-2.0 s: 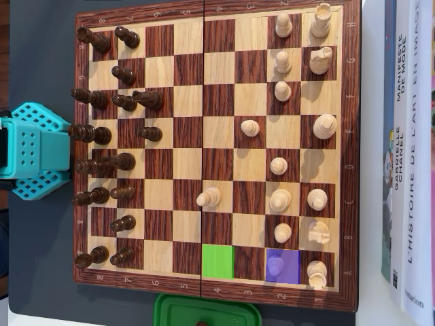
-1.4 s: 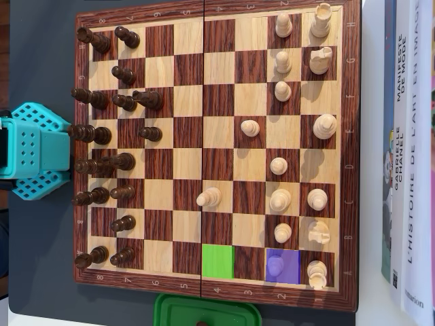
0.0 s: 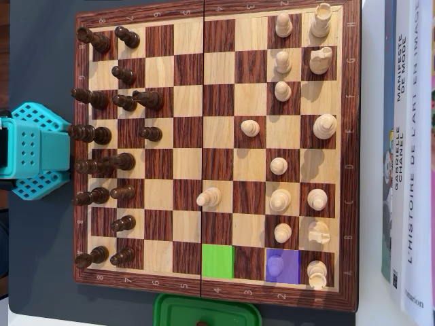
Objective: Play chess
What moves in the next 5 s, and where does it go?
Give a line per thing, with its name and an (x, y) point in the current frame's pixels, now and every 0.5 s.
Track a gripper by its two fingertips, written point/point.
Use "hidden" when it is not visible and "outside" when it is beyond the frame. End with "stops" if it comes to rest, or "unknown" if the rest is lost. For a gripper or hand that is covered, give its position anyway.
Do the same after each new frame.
gripper: outside outside outside outside outside (128, 151)/(123, 172) (123, 201)/(117, 220) (157, 219)/(154, 237) (173, 248)/(170, 266) (225, 257)/(224, 274) (258, 265)/(258, 281)

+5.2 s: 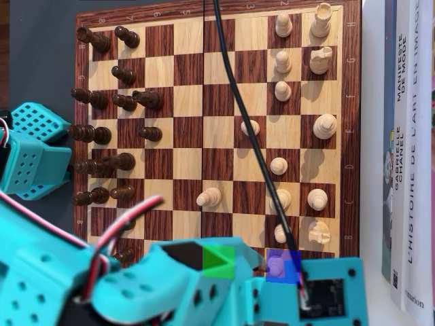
white chess pawn: (275, 265) (275, 265) hidden hidden hidden hidden hidden hidden hidden hidden (213, 262)
gripper: (265, 268)/(265, 284) (274, 268)/(274, 284) (274, 256)/(275, 271) (279, 257)/(280, 271) (284, 258)/(284, 273) (279, 256)/(279, 270) (278, 256)/(278, 261) (276, 256)/(276, 259) (259, 260)/(259, 263) (221, 258)/(221, 261) (208, 258)/(208, 261)

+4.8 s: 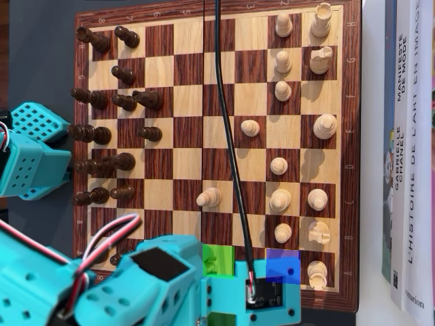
gripper: (209, 256)/(209, 259) (209, 254)/(209, 257) (209, 253)/(208, 255) (209, 253)/(208, 259) (211, 255)/(211, 267) (206, 261)/(206, 275) (160, 260)/(158, 276) (114, 191)/(111, 208) (109, 159)/(106, 181) outside outside

